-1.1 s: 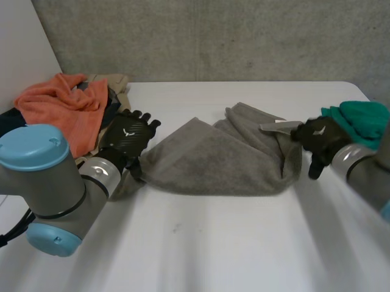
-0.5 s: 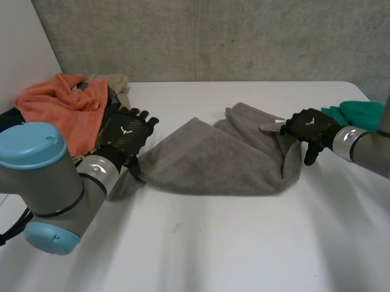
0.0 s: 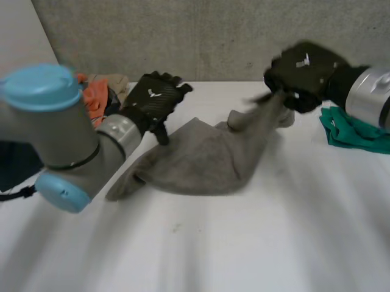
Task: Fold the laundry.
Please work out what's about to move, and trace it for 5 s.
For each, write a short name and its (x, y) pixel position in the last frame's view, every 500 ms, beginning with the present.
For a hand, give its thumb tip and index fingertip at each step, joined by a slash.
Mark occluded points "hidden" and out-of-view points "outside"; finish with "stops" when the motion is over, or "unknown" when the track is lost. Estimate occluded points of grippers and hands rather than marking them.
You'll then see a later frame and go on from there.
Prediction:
grey towel: (208, 153) (205, 137) (198, 165) (185, 180) (198, 166) (217, 145) (218, 147) (198, 47) (206, 139) stops
left robot hand: (165, 142)/(190, 88) (158, 83)/(167, 50) (162, 167)/(171, 121) (116, 193)/(135, 145) (91, 159)/(107, 119) (73, 117)/(84, 86) (97, 109)/(105, 89) (74, 33)/(79, 15) (92, 130)/(99, 109) (87, 135)/(95, 114) (87, 139)/(96, 118)
right robot hand: (286, 102)/(272, 88) (285, 85)/(275, 65) (267, 158)/(254, 139) (266, 182)/(254, 167) (300, 161)/(286, 143) (340, 132)/(324, 111) (326, 133)/(309, 117) (322, 60)/(306, 43) (297, 170)/(290, 147) (307, 168)/(291, 157) (291, 154)/(262, 130)

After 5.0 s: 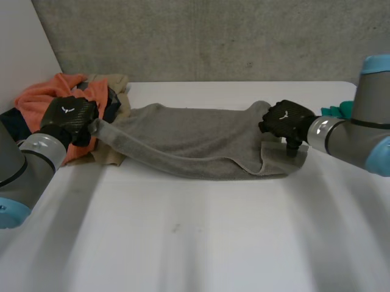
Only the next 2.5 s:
grey towel: (205, 141) (205, 141) (225, 184) (233, 73) (213, 92) (233, 178)
left robot hand: (87, 139)/(96, 118) (84, 137)/(93, 116) (74, 208)/(89, 190) (60, 10)/(68, 0) (89, 78)/(97, 60) (82, 213)/(97, 195)
right robot hand: (291, 154)/(262, 130) (275, 157)/(264, 146) (368, 223)/(352, 212) outside (346, 91)/(340, 74) (385, 192)/(370, 181)

